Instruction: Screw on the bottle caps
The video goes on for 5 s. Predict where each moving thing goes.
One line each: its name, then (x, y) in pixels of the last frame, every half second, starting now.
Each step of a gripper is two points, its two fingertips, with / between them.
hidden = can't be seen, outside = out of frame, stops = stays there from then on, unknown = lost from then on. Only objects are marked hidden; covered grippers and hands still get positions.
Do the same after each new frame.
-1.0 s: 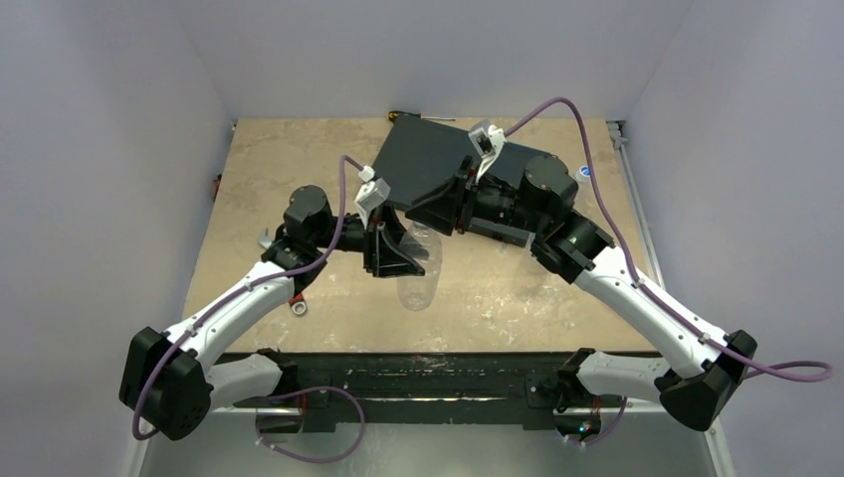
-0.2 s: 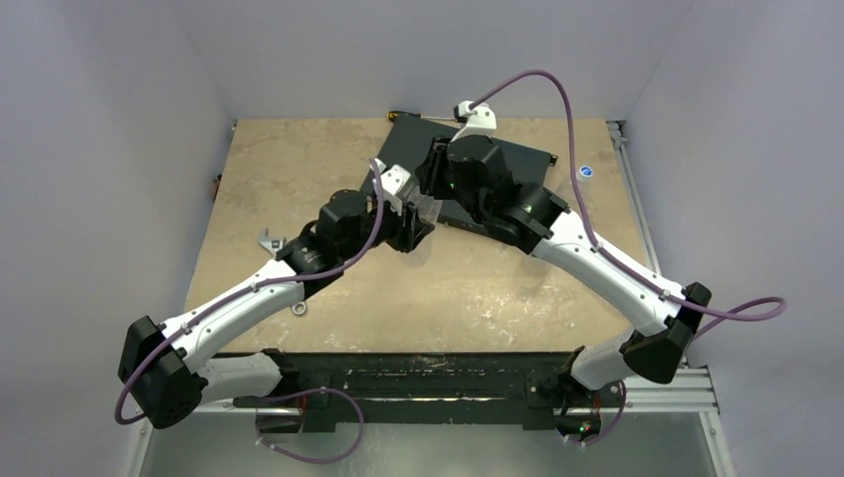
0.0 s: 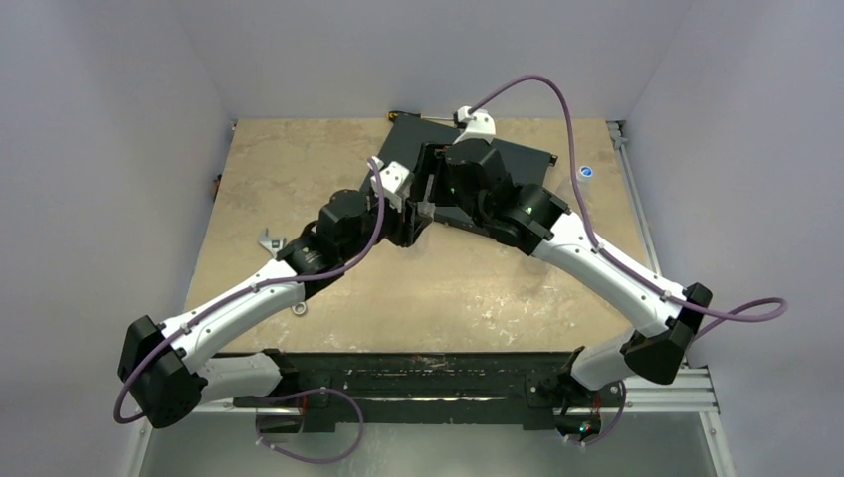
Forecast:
clear plastic bottle with blue cap: (421, 221) (418, 244) (419, 271) (419, 271) (418, 252) (417, 224) (419, 215) (419, 233) (426, 261) (427, 263) (429, 256)
robot's left gripper: (419, 209)/(431, 218) (419, 235)/(426, 246) (427, 270)/(425, 283) (427, 272)/(424, 285) (425, 250)/(427, 262) (416, 215)/(427, 225) (410, 203)/(424, 212) (426, 234)/(432, 246) (433, 259)/(434, 272) (434, 260)/(434, 274) (435, 248)/(438, 260)
robot's right gripper: (409, 177)/(441, 178) (442, 189)/(471, 173) (431, 235)/(437, 212) (424, 233)/(425, 223) (425, 211)/(428, 206) (421, 178)/(430, 178) (415, 175)/(448, 178) (439, 201)/(459, 185) (433, 225)/(439, 207) (433, 226)/(438, 211) (435, 212)/(438, 206)

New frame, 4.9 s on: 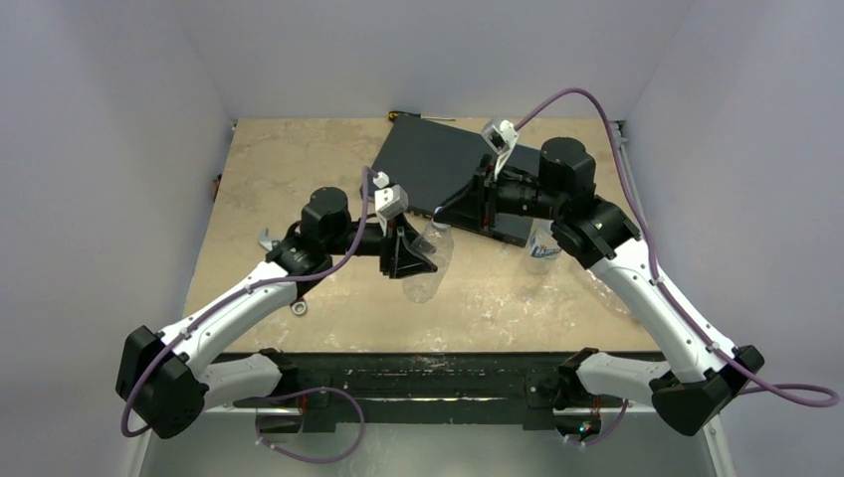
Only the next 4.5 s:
clear plastic bottle with blue cap: (429, 258) (436, 238) (439, 230) (438, 232) (463, 238) (488, 243) (497, 245) stops
robot's left gripper: (435, 252)/(437, 264) (437, 227)/(446, 238) (433, 220)/(444, 231) (434, 231)/(443, 242) (429, 228)/(444, 245) (396, 210)/(427, 233) (390, 211)/(422, 233) stops
robot's right gripper: (435, 215)/(438, 210) (436, 195)/(444, 192) (433, 205)/(460, 199) (434, 203)/(453, 199) (445, 204)/(454, 202) (493, 215)/(503, 215) (503, 211)/(513, 212) (501, 213)/(514, 214) (495, 214)/(519, 216) (487, 203)/(527, 207)

